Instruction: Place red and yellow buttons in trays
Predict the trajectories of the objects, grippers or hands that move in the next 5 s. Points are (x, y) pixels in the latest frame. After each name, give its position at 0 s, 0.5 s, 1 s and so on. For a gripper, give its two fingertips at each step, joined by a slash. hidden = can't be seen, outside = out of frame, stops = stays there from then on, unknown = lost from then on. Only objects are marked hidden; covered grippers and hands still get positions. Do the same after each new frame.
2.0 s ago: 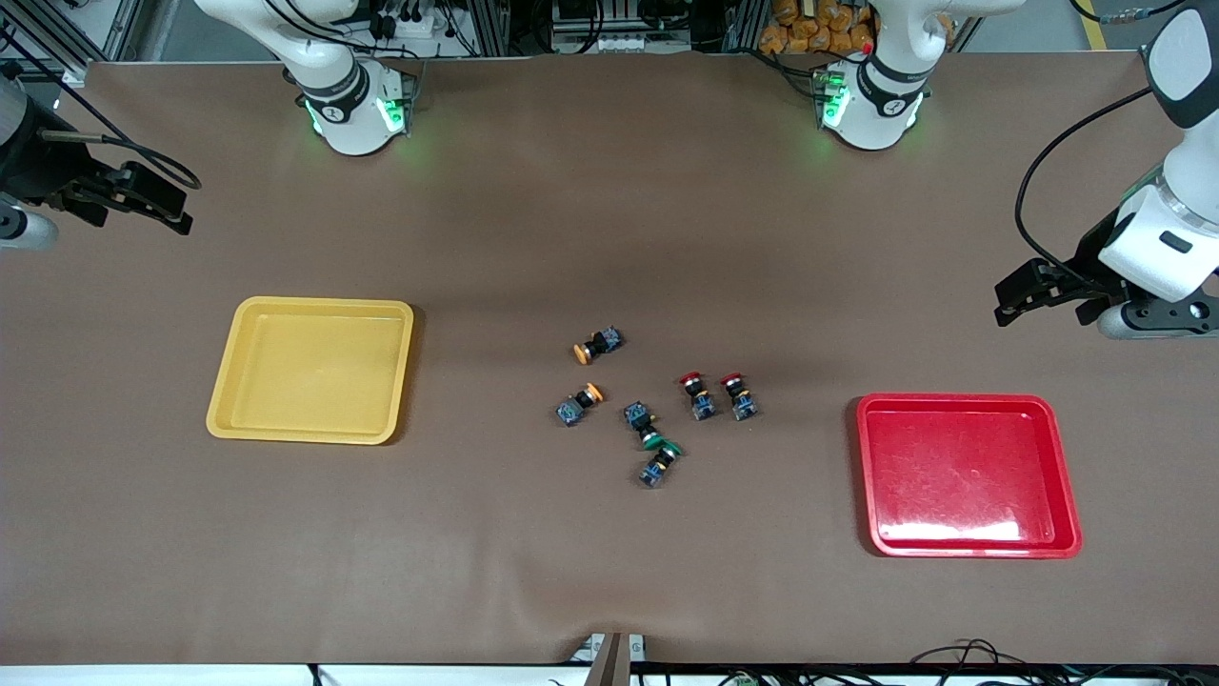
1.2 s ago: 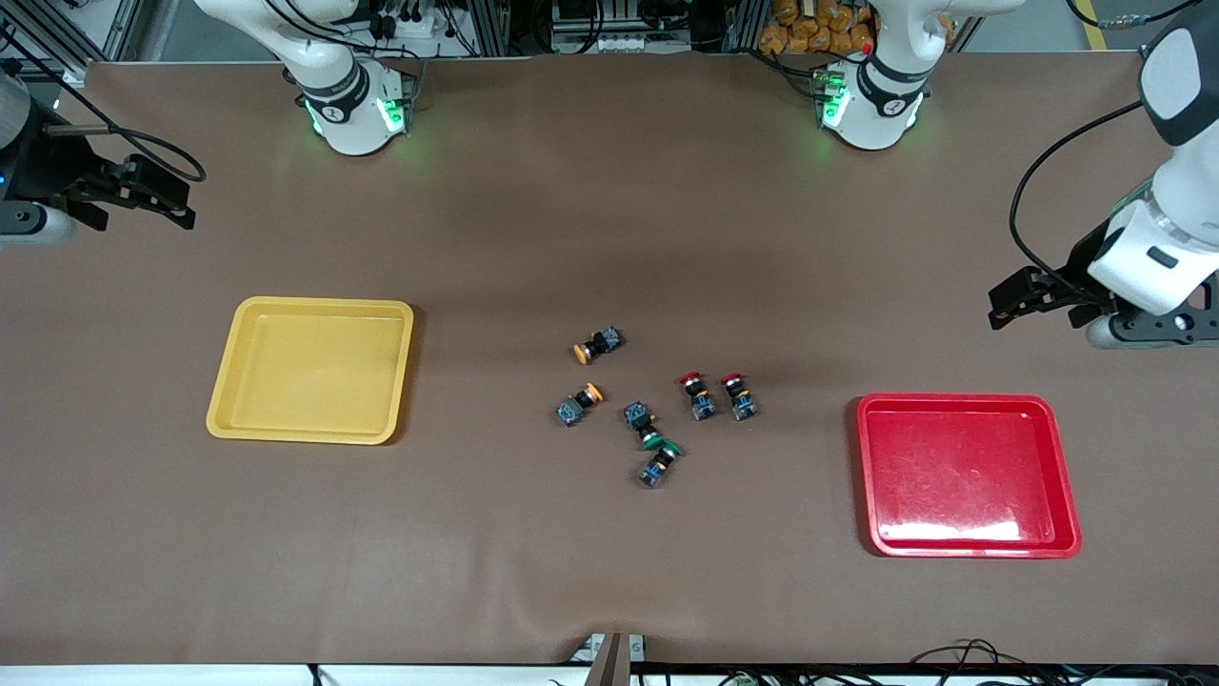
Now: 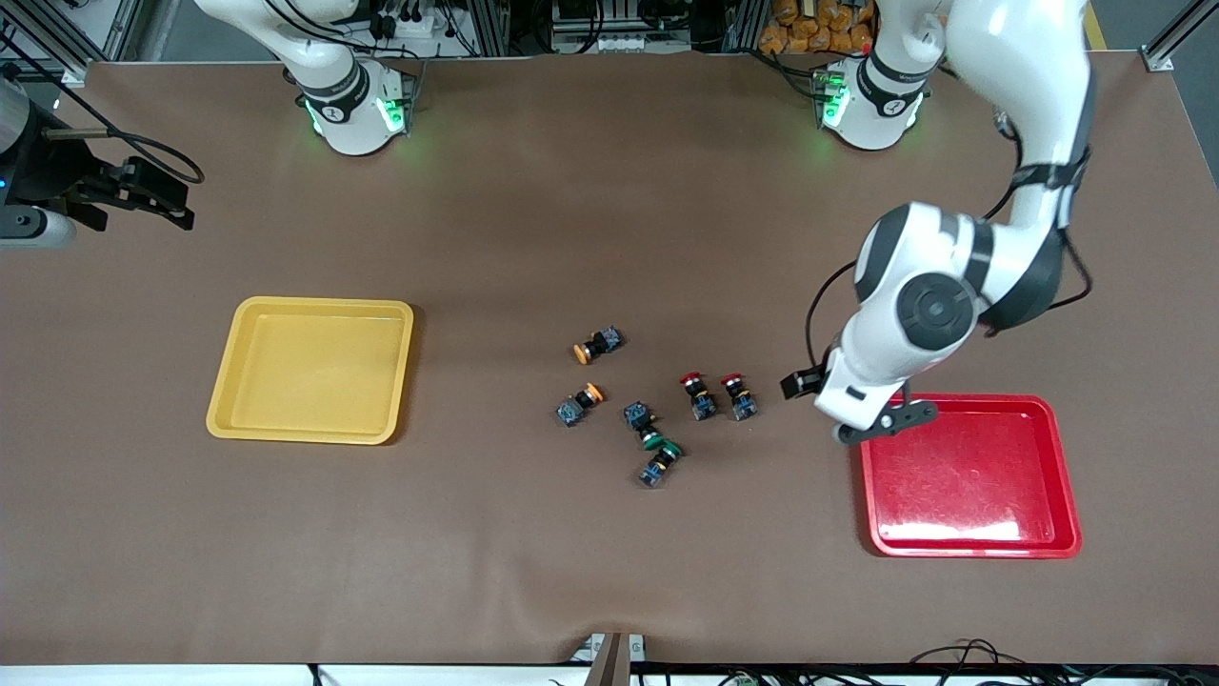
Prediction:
robot's left gripper: (796, 392)/(852, 376) (752, 431)/(800, 409) (736, 437)/(782, 415) (721, 432)/(766, 411) (713, 419)/(757, 399) (722, 415)/(753, 401) (741, 417)/(757, 410) (833, 440)/(851, 435) (908, 440)/(928, 438) (983, 444)/(1004, 445) (1007, 456)/(1028, 460)
robot's right gripper: (110, 224)/(190, 222) (111, 225)/(191, 223) (137, 247)/(213, 245) (135, 247)/(211, 245) (138, 248)/(215, 244) (163, 267)/(235, 264) (182, 287)/(251, 284) (276, 298)/(337, 315) (417, 330)/(456, 372) (521, 368)/(549, 413) (556, 388)/(582, 428)

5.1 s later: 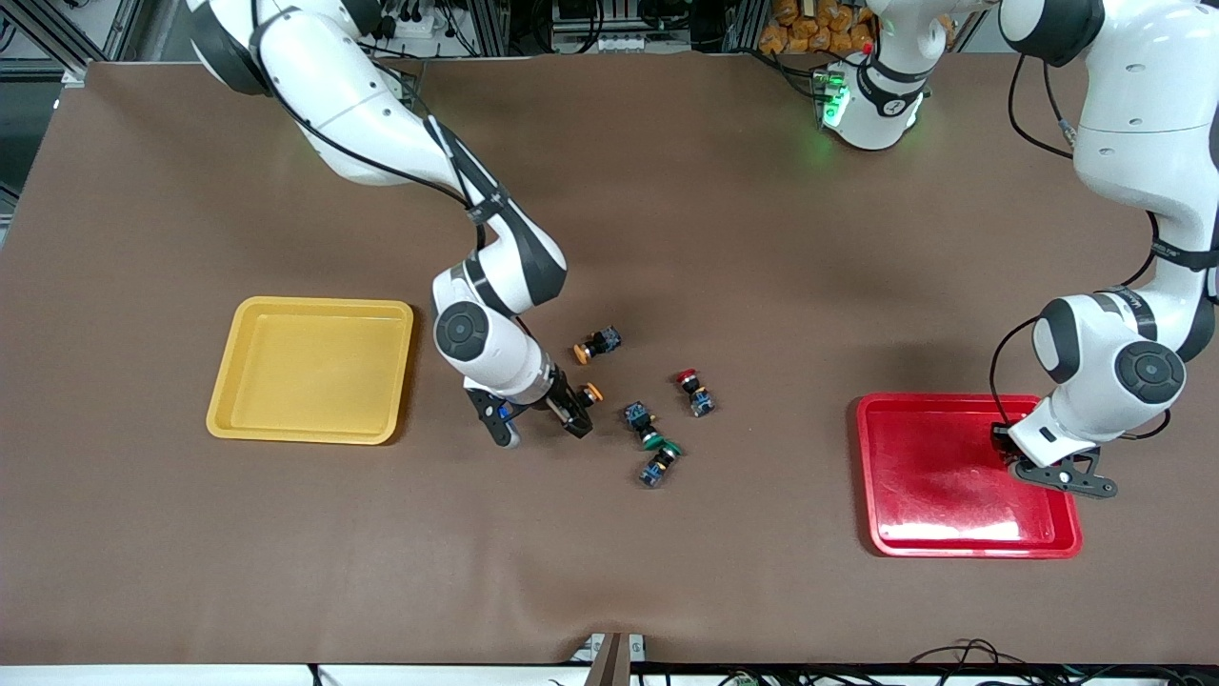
yellow push button: (579, 402) (525, 393) (471, 384) (418, 375) (374, 373) (331, 370) (293, 368) (293, 368) hidden hidden (293, 368)
robot's left gripper: (1005, 457)/(1025, 461) (991, 454)/(1036, 464) (944, 458)/(1001, 466) (862, 452)/(918, 445) (755, 434)/(804, 415) (693, 413)/(738, 392) (682, 403)/(726, 384) (691, 403)/(714, 392) (694, 416)/(710, 408) (759, 440)/(776, 433) (849, 455)/(867, 452)
robot's right gripper: (561, 389)/(587, 426) (569, 402)/(581, 418) (538, 400)/(550, 418) (404, 380)/(423, 393) (282, 372)/(301, 377) (276, 372)/(294, 375) (272, 363)/(304, 368) (258, 352)/(304, 364) (341, 335)/(386, 359) (466, 301)/(506, 340) (559, 309)/(589, 350)

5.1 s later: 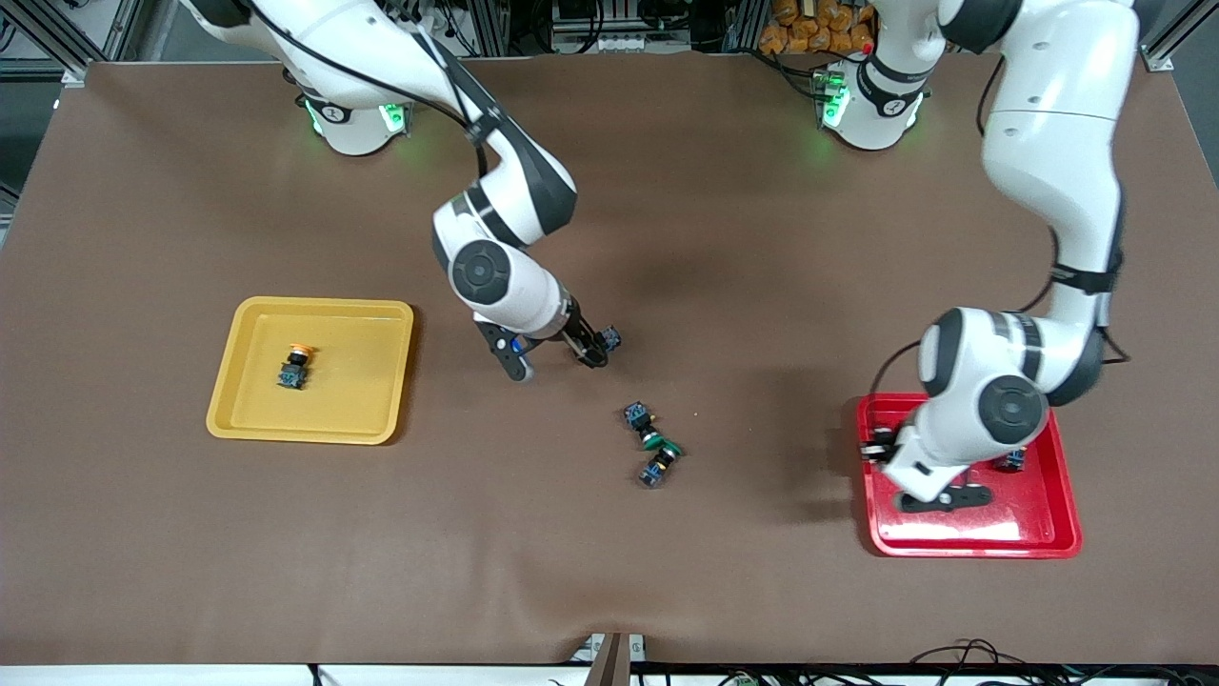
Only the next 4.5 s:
yellow push button: (598, 345) (598, 345) (595, 349) (568, 351) (458, 352) (358, 361) stops
robot's left gripper: (877, 458)/(896, 456) (958, 464)/(978, 466) (962, 466)/(991, 470) (952, 469)/(1013, 479) (974, 430)/(1042, 433) (1000, 361)/(1075, 362) (1025, 309)/(1106, 307) (1044, 309)/(1126, 306) stops
robot's right gripper: (569, 312)/(598, 352) (583, 324)/(609, 362) (591, 341)/(602, 357) (564, 350)/(574, 364) (450, 357)/(465, 368) (336, 367)/(352, 372) (343, 370)/(359, 373) (329, 369)/(364, 376) (276, 375)/(333, 378) (217, 312)/(287, 306)

